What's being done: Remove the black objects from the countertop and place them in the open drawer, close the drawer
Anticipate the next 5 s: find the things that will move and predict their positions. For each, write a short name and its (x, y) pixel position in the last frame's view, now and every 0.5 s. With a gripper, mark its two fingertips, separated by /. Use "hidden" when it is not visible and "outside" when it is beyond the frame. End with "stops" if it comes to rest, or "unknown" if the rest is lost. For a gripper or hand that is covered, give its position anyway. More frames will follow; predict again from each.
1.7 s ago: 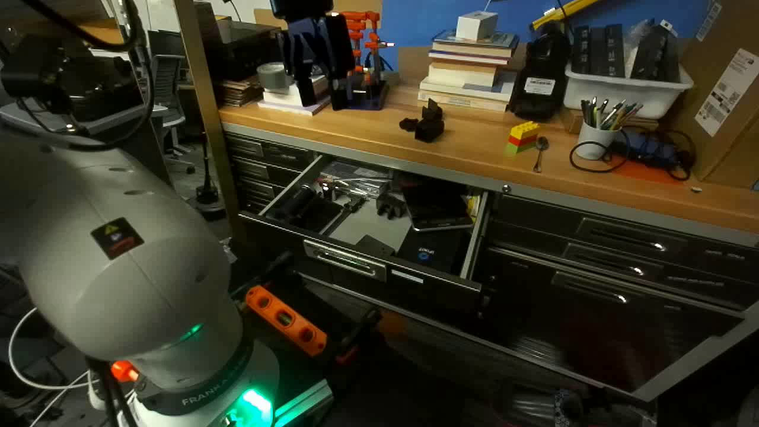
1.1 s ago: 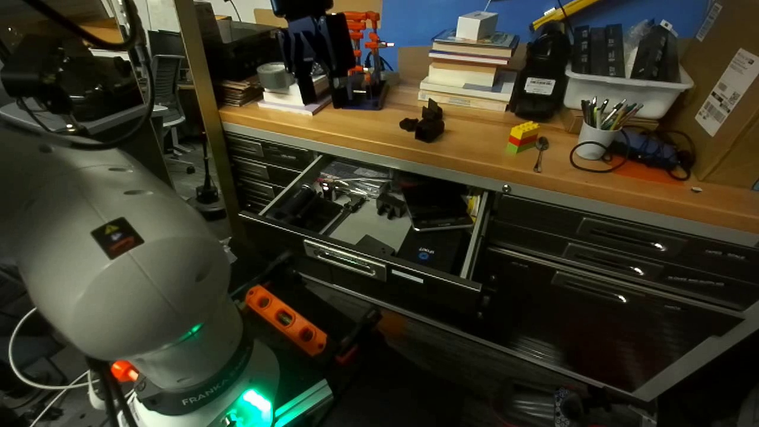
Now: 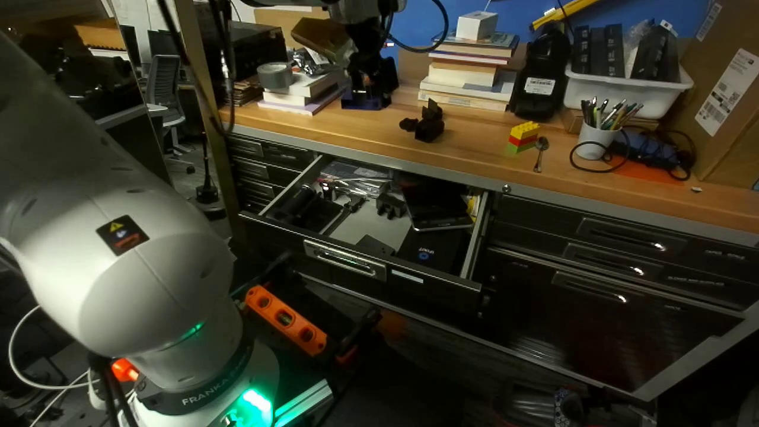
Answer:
large black plastic block: (429, 129) (429, 129) (429, 129) (432, 130) (434, 132) (427, 138) (394, 160) (373, 189) (369, 203) (366, 216) (364, 227)
gripper: (387, 105)/(361, 90) (413, 114)/(387, 101) (431, 127)/(406, 116) (446, 137)/(421, 127) (443, 140)/(430, 135) (435, 147)/(422, 142) (399, 172)/(387, 165) (374, 201)/(368, 190) (367, 215)/(364, 203) (366, 227)/(365, 216) (361, 235)/(361, 214)

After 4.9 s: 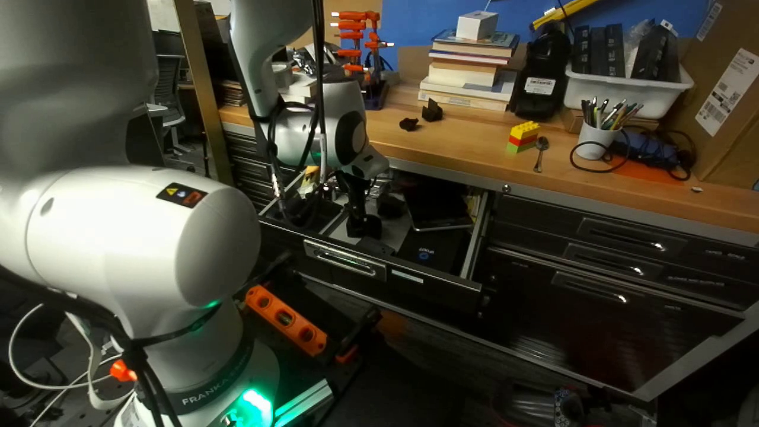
small black plastic clip: (409, 123) (409, 123) (409, 123) (409, 123) (409, 123) (409, 123) (409, 123) (409, 124) (408, 124) (400, 134) (379, 157)
gripper: (361, 234)/(361, 215) (370, 211)/(368, 189) (377, 148)/(365, 130) (371, 118)/(348, 104) (401, 120)/(373, 110) (413, 128)/(386, 119) (419, 129)/(393, 120) (418, 133)/(397, 126) (414, 133)/(404, 129) (406, 144)/(396, 140) (371, 166)/(361, 160)

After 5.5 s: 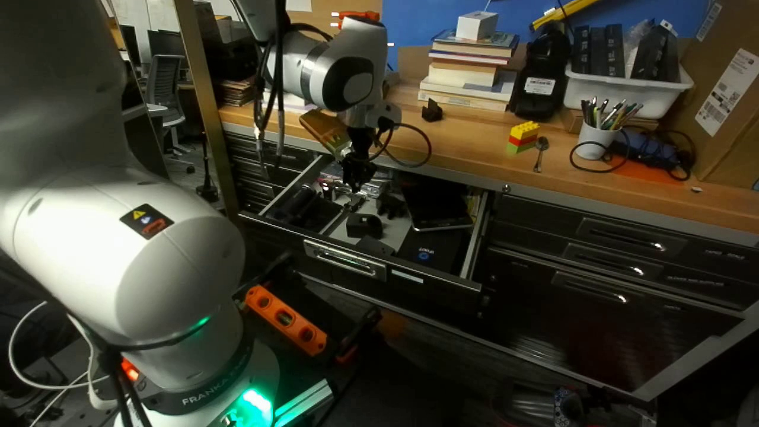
small black plastic clip: (355, 183) (341, 196) (347, 200) (358, 208) (360, 215) stops
gripper: (356, 192)/(348, 184) (345, 205)/(338, 197) (352, 205)/(345, 198) (364, 211)/(358, 204) (366, 214)/(353, 200) (372, 187)/(358, 170) (381, 124)/(361, 111) (389, 104)/(362, 95) (398, 105)/(370, 100) (419, 98)/(391, 95) (437, 95)/(412, 93)

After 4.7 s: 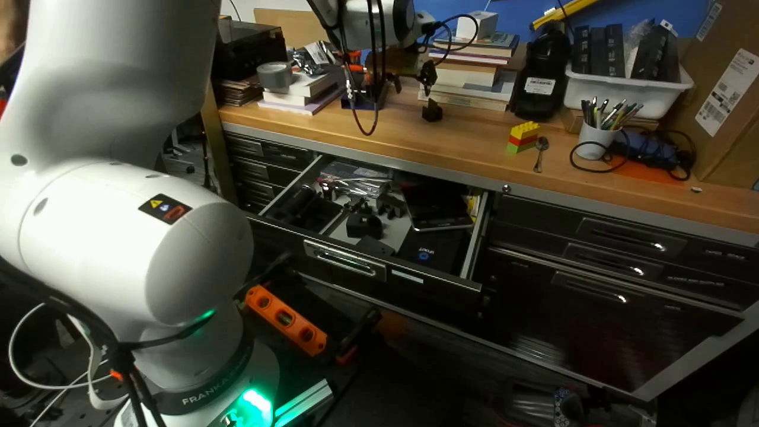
angular black plastic bracket: (432, 111) (432, 111) (432, 111) (432, 111) (430, 111) (427, 111) (420, 114) (409, 121) (391, 132) (366, 152) (345, 173)
gripper: (428, 94)/(401, 92) (440, 98)/(415, 96) (450, 106)/(425, 106) (451, 113)/(426, 112) (448, 114)/(425, 114) (436, 115)/(424, 114) (425, 124)/(422, 123) (415, 129)/(410, 129) (402, 135)/(397, 134) (376, 156)/(372, 154) (348, 187)/(344, 185)

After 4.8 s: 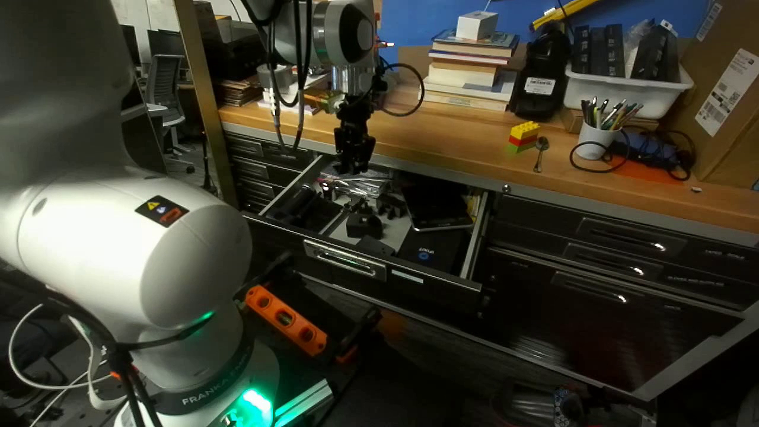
angular black plastic bracket: (351, 164) (337, 187) (322, 210) (322, 220) (330, 219) (333, 219) stops
gripper: (357, 175)/(353, 173) (334, 203)/(331, 201) (323, 219)/(319, 216) (325, 228)/(321, 225) (334, 229)/(322, 219) (342, 209)/(326, 191) (348, 209)/(344, 190) (335, 237)/(345, 219) (322, 252)/(340, 235) (323, 253)/(344, 233) (328, 243)/(345, 220)

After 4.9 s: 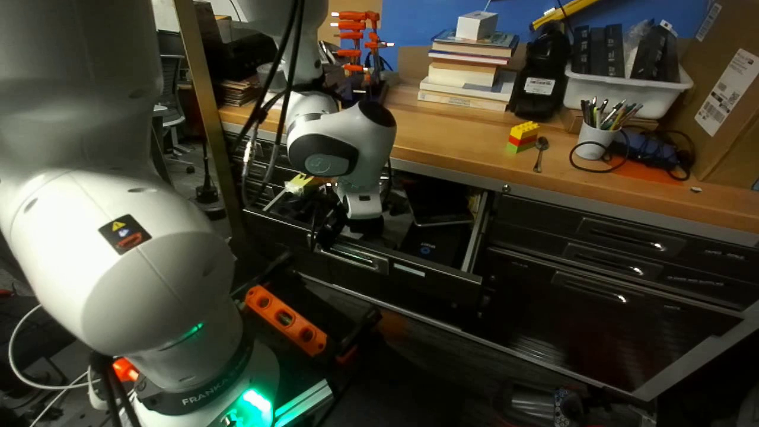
large black plastic block: (366, 223) (374, 212) (382, 201) (387, 193) stops
angular black plastic bracket: (336, 216) hidden hidden hidden hidden hidden hidden hidden hidden (358, 191) hidden
black metal drawer with silver handle: (376, 224) (383, 214) (389, 203) (395, 195) stops
gripper: (326, 248)/(345, 226) (328, 224)/(341, 201) (333, 208)/(343, 184) (344, 200)/(349, 174) (367, 226)/(372, 199) (383, 216)/(387, 190) (379, 217)/(391, 194) (358, 240)/(382, 225) (338, 259)/(360, 250) (324, 261)/(338, 251) (318, 257)/(332, 243)

